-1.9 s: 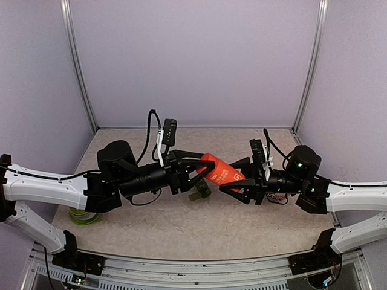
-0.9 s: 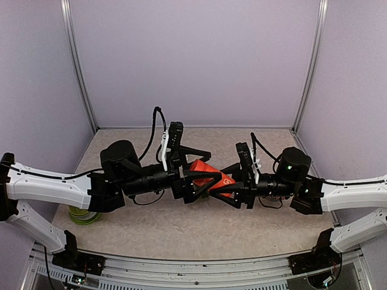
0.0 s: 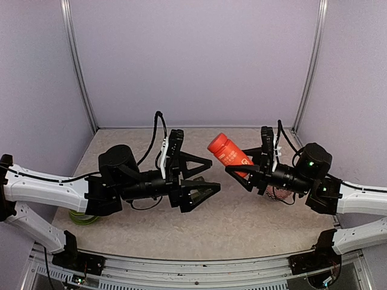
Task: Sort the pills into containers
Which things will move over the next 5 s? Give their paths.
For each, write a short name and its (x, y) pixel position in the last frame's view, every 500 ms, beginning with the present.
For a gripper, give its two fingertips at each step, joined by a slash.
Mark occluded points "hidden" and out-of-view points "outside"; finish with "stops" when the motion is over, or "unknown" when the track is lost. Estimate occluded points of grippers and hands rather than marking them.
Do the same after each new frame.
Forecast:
red pill bottle: (233, 158) (231, 164) (220, 179) (215, 184) (225, 173) (232, 167) (231, 173) (231, 178) (232, 182) (237, 186) (243, 189)
red bottle cap: (217, 143) (214, 150) (200, 170) (195, 174) (207, 160) (214, 153) (212, 160) (210, 166) (204, 166) (188, 166) (169, 183)
robot's left gripper: (211, 163)/(219, 186) (210, 163)/(219, 188) (208, 161)/(219, 185) (214, 160)/(222, 187) (213, 159)/(222, 186) (208, 156)/(218, 183) (208, 159)/(215, 182) (210, 163)/(214, 177) (204, 159)/(212, 168) (182, 162)/(193, 166) (163, 178)/(174, 182)
robot's right gripper: (227, 167)/(231, 155) (225, 175)/(227, 162) (217, 192)/(216, 177) (211, 196)/(211, 182) (219, 186)/(220, 171) (227, 181)/(228, 165) (226, 194)/(225, 177) (226, 196)/(224, 179) (229, 194)/(230, 178) (233, 199)/(235, 183) (238, 199)/(242, 184)

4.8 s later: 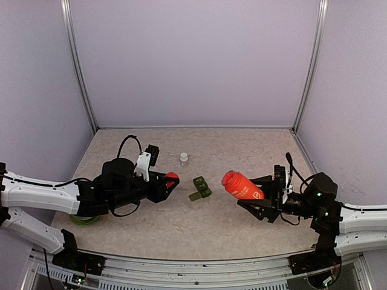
red pill bottle: (244, 188) (243, 189) (241, 189) (237, 190) (233, 190) (228, 190) (223, 190) (221, 192) (219, 194) stops
red bottle cap: (171, 180) (165, 188) (163, 193) (164, 195) stops
robot's left gripper: (166, 176)/(177, 180) (157, 186)/(168, 189) (159, 192)/(171, 195) (156, 192)/(176, 198) (165, 181)/(186, 189) (175, 176)/(194, 185) (179, 167)/(197, 175) (187, 167)/(202, 177) (191, 174)/(206, 185) (193, 176)/(207, 187) (195, 175)/(210, 185)
robot's right gripper: (239, 199)/(242, 183) (237, 197)/(242, 184) (237, 197)/(242, 184) (234, 196)/(240, 185) (229, 200)/(235, 189) (222, 198)/(229, 188) (217, 197)/(224, 188) (216, 199)/(222, 191) (215, 203)/(222, 194) stops

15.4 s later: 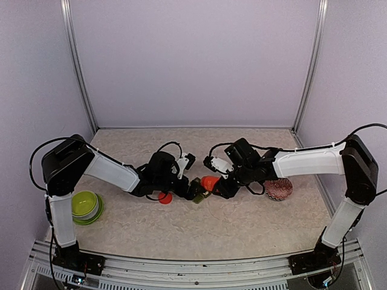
red pill bottle: (212, 184) (207, 182) (208, 182) (212, 182) (218, 179) (232, 169) (256, 160) (279, 170) (286, 174) stops
robot's left gripper: (188, 181)/(204, 190) (190, 183)/(206, 193) (191, 183)/(206, 192) (191, 180)/(206, 190) (190, 178)/(205, 188) (190, 178)/(205, 188) (187, 175)/(203, 185) (179, 172)/(199, 182) (163, 183)/(184, 192) (159, 187)/(179, 195) (160, 190)/(179, 197)
robot's right gripper: (212, 193)/(220, 183) (204, 190)/(211, 181) (206, 191)/(213, 181) (209, 190)/(216, 181) (214, 189)/(221, 178) (224, 180)/(232, 169) (249, 166)/(258, 154) (269, 178)/(276, 162) (279, 184)/(285, 168) (278, 187)/(283, 171) (278, 187)/(284, 171)

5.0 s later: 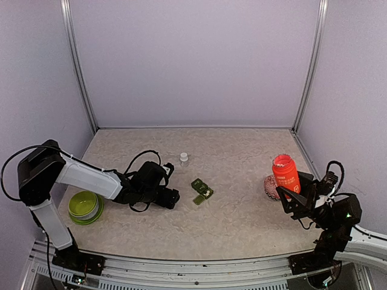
red pill bottle: (287, 176) (285, 177) (285, 176) (285, 176) (283, 176) (281, 177) (279, 178) (277, 178) (275, 179) (272, 180) (267, 184)
red bottle cap: hidden hidden hidden (164, 197) (164, 197) (168, 195) (173, 191) (178, 186) (187, 182) (194, 187) (197, 191)
robot's left gripper: (160, 190)/(178, 197) (159, 191)/(176, 197) (159, 192)/(174, 198) (157, 195)/(170, 200) (158, 195)/(169, 199) (161, 195)/(172, 200) (167, 190)/(178, 196) (173, 183)/(184, 190) (182, 180)/(192, 187) (189, 184)/(198, 194) (194, 187)/(200, 198)
robot's right gripper: (278, 187)/(284, 171) (277, 187)/(282, 171) (277, 186)/(282, 171) (277, 186)/(282, 171) (275, 187)/(281, 171) (273, 187)/(279, 172) (270, 188)/(276, 173) (269, 188)/(275, 173) (266, 190)/(272, 175) (264, 191)/(269, 176) (259, 196)/(264, 180)

